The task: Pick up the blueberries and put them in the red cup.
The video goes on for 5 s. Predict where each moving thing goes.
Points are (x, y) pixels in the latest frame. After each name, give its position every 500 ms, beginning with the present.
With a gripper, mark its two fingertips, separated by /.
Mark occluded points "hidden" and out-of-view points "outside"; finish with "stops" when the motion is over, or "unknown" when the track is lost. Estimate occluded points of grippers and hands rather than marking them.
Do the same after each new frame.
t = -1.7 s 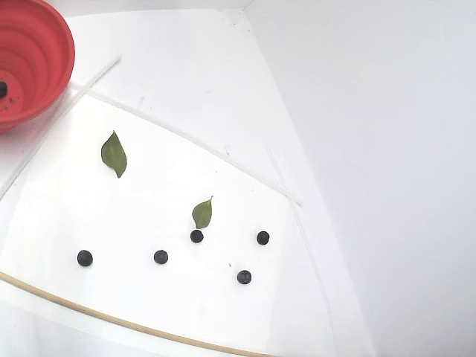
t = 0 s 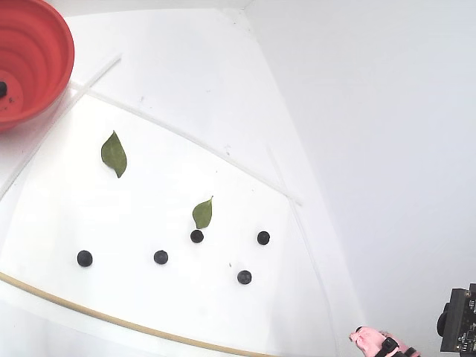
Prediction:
black gripper with pink tips: (352, 337)/(361, 331) (335, 321)/(344, 316) (317, 311)/(326, 307) (301, 305)/(310, 302) (287, 300)/(301, 299) (275, 296)/(294, 297) (263, 291)/(288, 295) (257, 286)/(284, 291) (250, 280)/(280, 286) (243, 275)/(275, 282) (236, 270)/(269, 278)

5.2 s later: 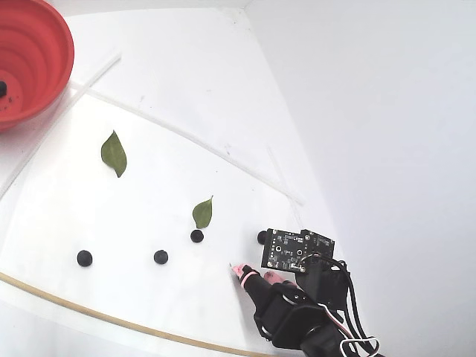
black gripper with pink tips: (233, 268)/(266, 276) (226, 269)/(259, 277) (225, 269)/(257, 277) (224, 269)/(255, 277) (225, 270)/(254, 276) (227, 271)/(252, 276) (228, 271)/(250, 276) (232, 263)/(253, 267) (228, 246)/(249, 250) (213, 231)/(236, 234) (196, 215)/(221, 217)

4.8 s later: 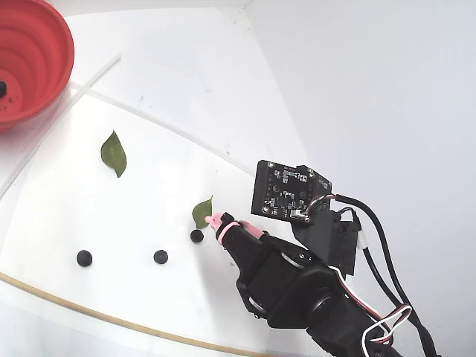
blueberry: hidden hidden hidden hidden hidden hidden hidden hidden (2, 91) (11, 85) (13, 84)
blueberry: (1, 89) (1, 89) (1, 89) (1, 89) (1, 89) (1, 89) (1, 89) (1, 89) (1, 79) (1, 83) (1, 84)
black gripper with pink tips: (207, 219)/(231, 222) (178, 208)/(205, 210) (166, 176)/(193, 177) (129, 152)/(158, 153) (92, 129)/(123, 129) (56, 105)/(88, 105) (37, 83)/(68, 86) (25, 66)/(54, 70) (16, 45)/(55, 55) (4, 56)/(52, 68) (28, 92)/(76, 102)

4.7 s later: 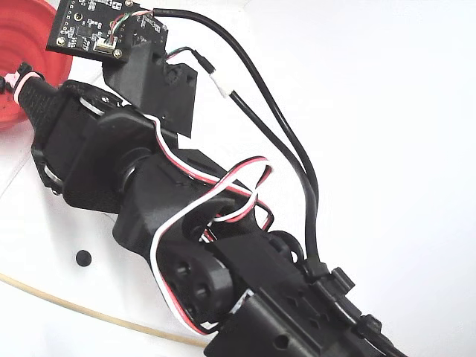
black gripper with pink tips: (7, 77)/(55, 88) (41, 102)/(90, 112) (73, 128)/(122, 137) (85, 168)/(134, 170) (82, 202)/(131, 201) (82, 219)/(130, 216) (75, 238)/(121, 232) (64, 260)/(106, 250) (57, 267)/(99, 256) (56, 264)/(96, 254) (55, 264)/(93, 255)

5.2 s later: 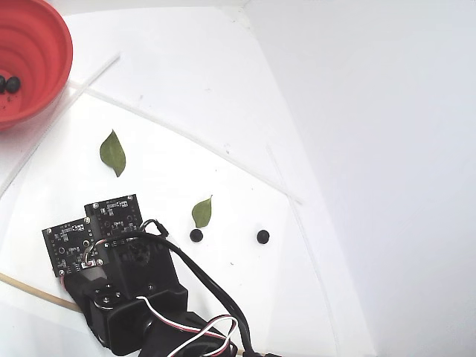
black gripper with pink tips: (55, 267)/(90, 257) (60, 267)/(88, 258) (67, 257)/(93, 250) (75, 234)/(102, 228) (81, 203)/(110, 199) (71, 182)/(103, 178) (47, 157)/(82, 152) (29, 122)/(63, 115) (7, 99)/(39, 93) (0, 79)/(23, 74) (0, 61)/(22, 57)

